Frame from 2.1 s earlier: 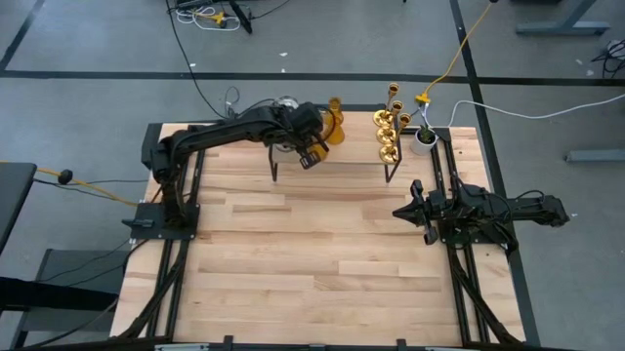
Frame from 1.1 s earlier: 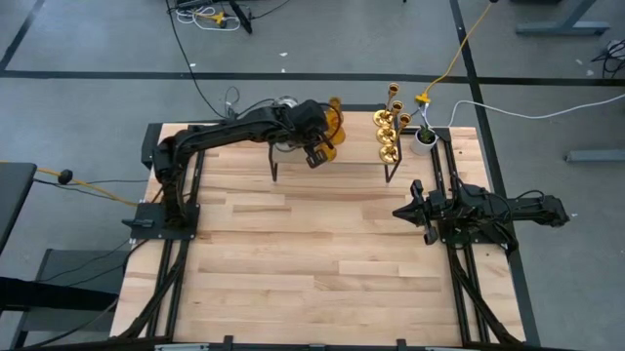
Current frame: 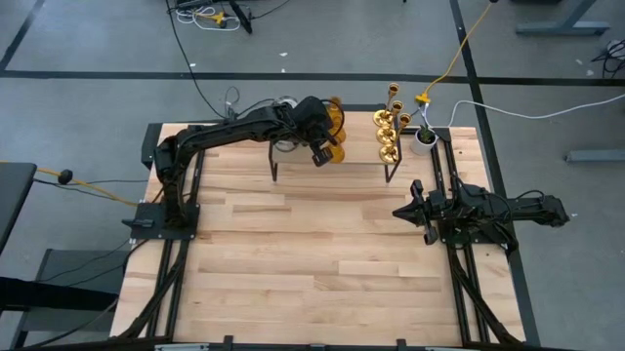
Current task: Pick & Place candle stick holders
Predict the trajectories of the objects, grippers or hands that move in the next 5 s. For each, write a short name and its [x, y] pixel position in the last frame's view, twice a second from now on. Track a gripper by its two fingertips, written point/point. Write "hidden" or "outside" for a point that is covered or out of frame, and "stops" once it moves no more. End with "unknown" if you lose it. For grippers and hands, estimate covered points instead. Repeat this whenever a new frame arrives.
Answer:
robot's left gripper: [328, 138]/[328, 138] [328, 136]/[328, 136] [323, 149]/[323, 149] [337, 149]/[338, 149] [336, 146]/[336, 146] [336, 141]/[336, 141] [329, 148]/[329, 149] [322, 165]/[322, 165] [299, 176]/[299, 176] [280, 183]/[280, 184] [262, 193]/[262, 194]

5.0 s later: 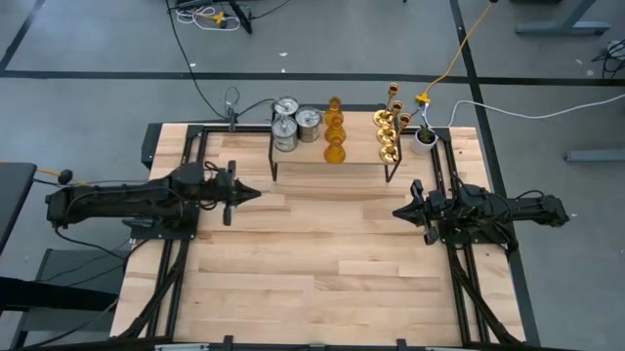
robot's left gripper: [262, 193]/[262, 194] [251, 200]/[251, 201] [247, 205]/[247, 205] stops

